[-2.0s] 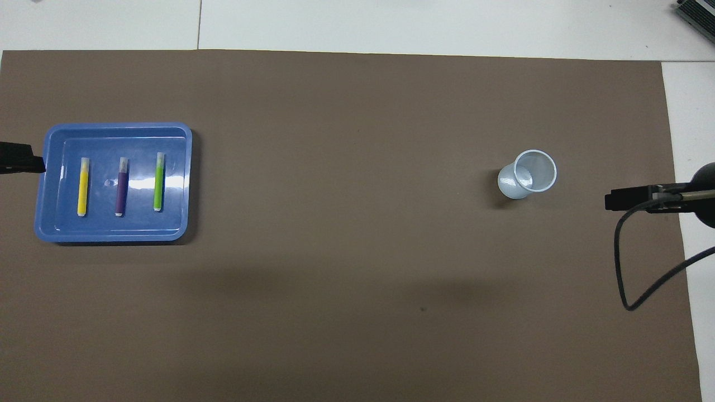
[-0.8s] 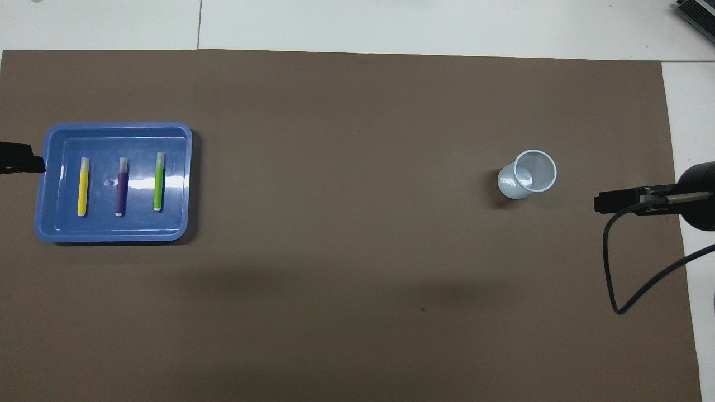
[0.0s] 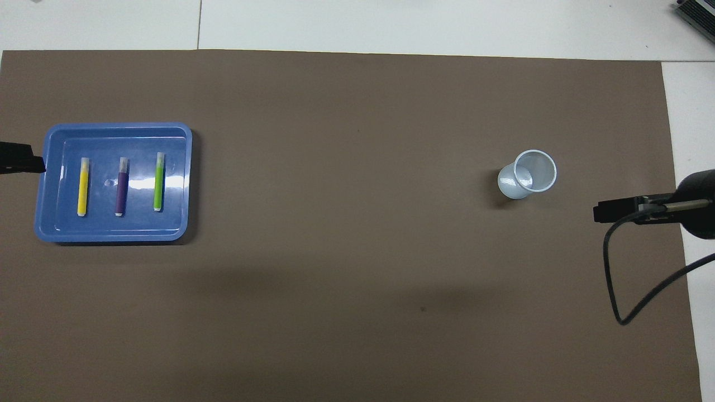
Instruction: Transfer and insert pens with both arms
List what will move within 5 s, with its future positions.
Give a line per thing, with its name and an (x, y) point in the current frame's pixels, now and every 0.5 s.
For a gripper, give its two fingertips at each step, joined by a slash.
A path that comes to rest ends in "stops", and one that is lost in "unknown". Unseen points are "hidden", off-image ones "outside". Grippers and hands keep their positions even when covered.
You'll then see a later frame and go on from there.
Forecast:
robot's left gripper: (35, 164)/outside (35, 164)/outside (35, 164)/outside (35, 164)/outside (35, 164)/outside (35, 164)/outside (35, 164)/outside (32, 165)/outside (37, 176)/outside (30, 197)/outside (48, 193)/outside
robot's right gripper: (658, 213)/(598, 215) (656, 222)/(597, 225) (656, 229)/(597, 232) (656, 228)/(597, 233) (656, 229)/(597, 234) (643, 232)/(586, 237) (642, 233)/(586, 238) (622, 236)/(567, 241) (588, 244)/(534, 248) (556, 251)/(501, 248) (546, 253)/(492, 240)

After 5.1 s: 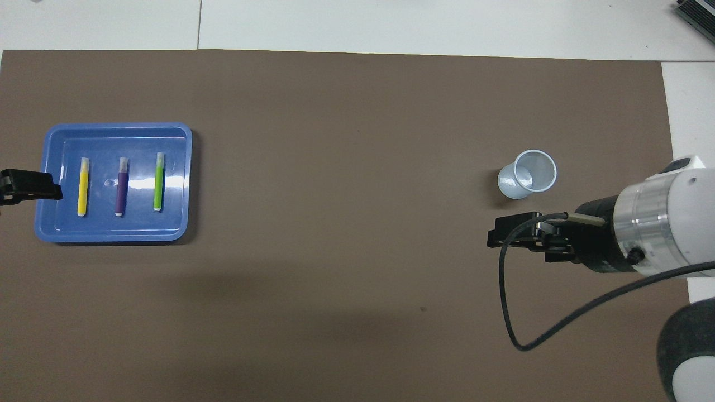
robot's left gripper: (55, 192)/outside (100, 187)/(50, 196) (96, 180)/(49, 187) (99, 179)/(57, 183) (102, 176)/(64, 180) (82, 162)/(42, 161) (93, 169)/(58, 165) (98, 173)/(66, 170) (92, 174)/(63, 172) (89, 175)/(71, 173) (86, 174)/(79, 174)
robot's right gripper: (545, 254)/(491, 240) (535, 259)/(484, 239) (515, 235)/(473, 203) (498, 222)/(464, 185) (448, 221)/(415, 187) (400, 225)/(365, 192) (360, 214)/(323, 183) (354, 182)/(328, 163) (364, 163)/(341, 143) stops

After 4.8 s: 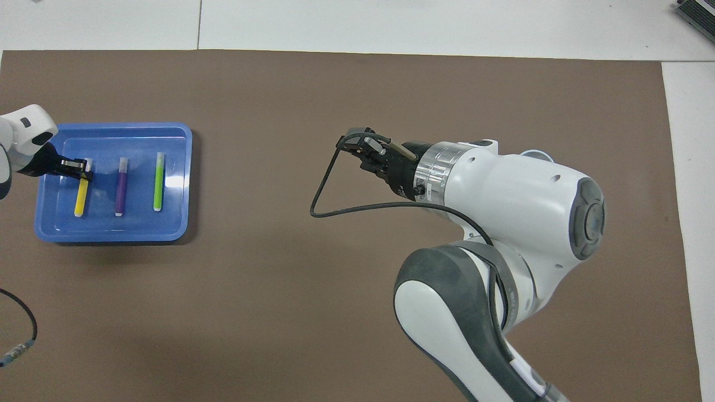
yellow pen: (84, 188) (82, 190) (98, 201) (136, 189) (174, 181) (211, 182) (240, 188) (261, 186) (266, 186) stops
robot's left gripper: (87, 175)/(81, 175) (86, 177)/(80, 177) (101, 189)/(96, 193) (135, 185)/(130, 191) (180, 179)/(175, 186) (216, 178)/(212, 186) (244, 186)/(240, 194) (263, 182)/(260, 190) stops
robot's right gripper: (363, 162)/(340, 143) (359, 165)/(336, 146) (333, 178)/(310, 157) (304, 194)/(281, 173) (295, 203)/(273, 187) (294, 201)/(274, 188) (285, 190)/(265, 176) (284, 196)/(265, 183) (287, 199)/(269, 188) (294, 188)/(276, 177) (291, 186)/(277, 179)

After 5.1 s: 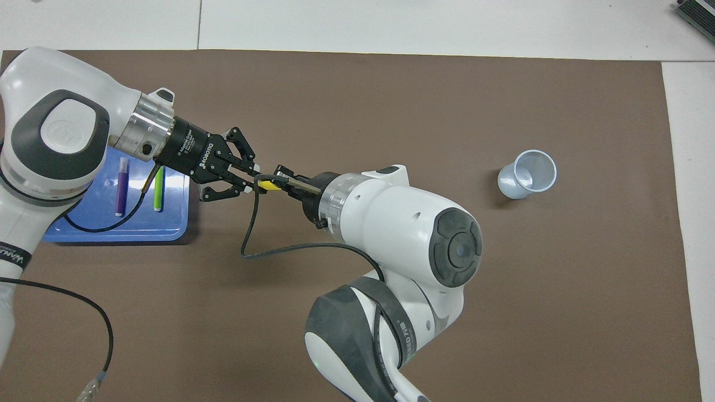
yellow pen: (269, 185) (269, 185) (277, 185) (306, 190) (380, 195) (494, 185) (570, 175) (581, 158) (563, 153) (552, 164) (544, 173)
robot's left gripper: (267, 181)/(264, 189) (267, 181)/(264, 190) (260, 161)/(245, 200) (200, 175)/(174, 212) (147, 178)/(112, 198) (112, 173)/(73, 176) (118, 173)/(85, 172) (122, 171)/(94, 170) (125, 172)/(99, 170) (123, 174)/(113, 173) (122, 174)/(115, 173)
robot's right gripper: (289, 186)/(278, 180) (287, 184)/(279, 181) (289, 183)/(281, 179) (300, 189)/(292, 185) (385, 196)/(376, 194) (525, 174)/(516, 177) (582, 167)/(574, 171) (589, 151)/(582, 157) (571, 147)/(564, 153) (556, 157)/(549, 163) (551, 167)/(545, 173)

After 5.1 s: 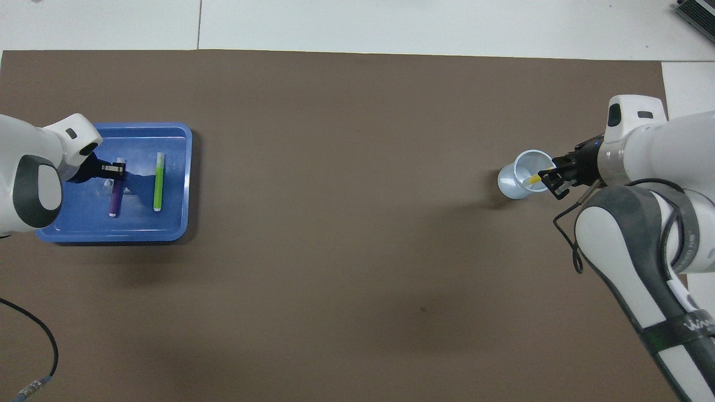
purple pen: (116, 188) (112, 188) (123, 191) (138, 194) (162, 189) (190, 184) (225, 180) (253, 184) (274, 190) (288, 190) (295, 188)
robot's left gripper: (121, 174)/(114, 174) (116, 174)/(109, 174) (123, 178)/(117, 179) (138, 185)/(133, 189) (163, 185)/(159, 192) (195, 180)/(192, 187) (230, 175)/(228, 183) (260, 181)/(257, 189) (282, 186)/(279, 194) (287, 186)/(285, 194) (290, 184)/(288, 192)
robot's right gripper: (554, 164)/(542, 176) (573, 153)/(540, 184) (569, 151)/(535, 183) (542, 162)/(504, 189) (491, 182)/(450, 202) (405, 223)/(355, 220) (383, 210)/(338, 196) (362, 200)/(318, 184) (346, 197)/(304, 181) (328, 194)/(295, 185) (321, 191)/(299, 185)

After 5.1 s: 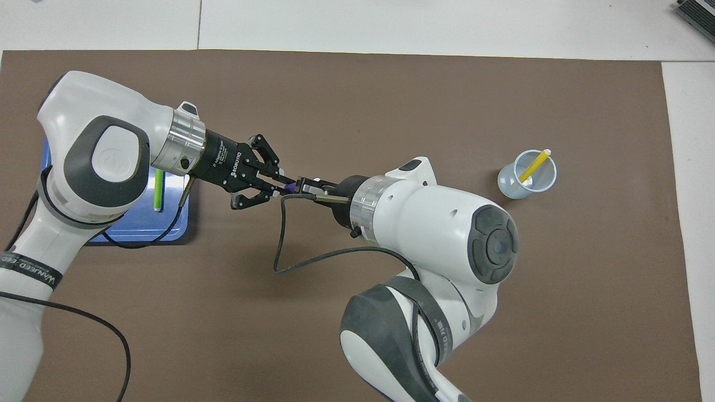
purple pen: (296, 188) (301, 186) (303, 185) (304, 184) (304, 183) (304, 183) (306, 182) (315, 178) (331, 171) (362, 166) (411, 164)
robot's left gripper: (291, 183)/(289, 192) (294, 182)/(292, 191) (293, 182)/(292, 190) (293, 182)/(292, 190) (293, 182)/(292, 190) (294, 182)/(292, 190) (294, 177)/(290, 194) (288, 161)/(277, 207) (255, 180)/(231, 219) (193, 182)/(157, 203) (160, 176)/(120, 180)
robot's right gripper: (321, 191)/(299, 185) (319, 190)/(301, 185) (323, 186)/(305, 182) (321, 185)/(308, 182) (321, 184)/(309, 182) (319, 183)/(310, 181) (320, 182)/(311, 180) (327, 177)/(319, 176) (344, 169)/(336, 168) (379, 163)/(370, 162) (432, 158)/(424, 158)

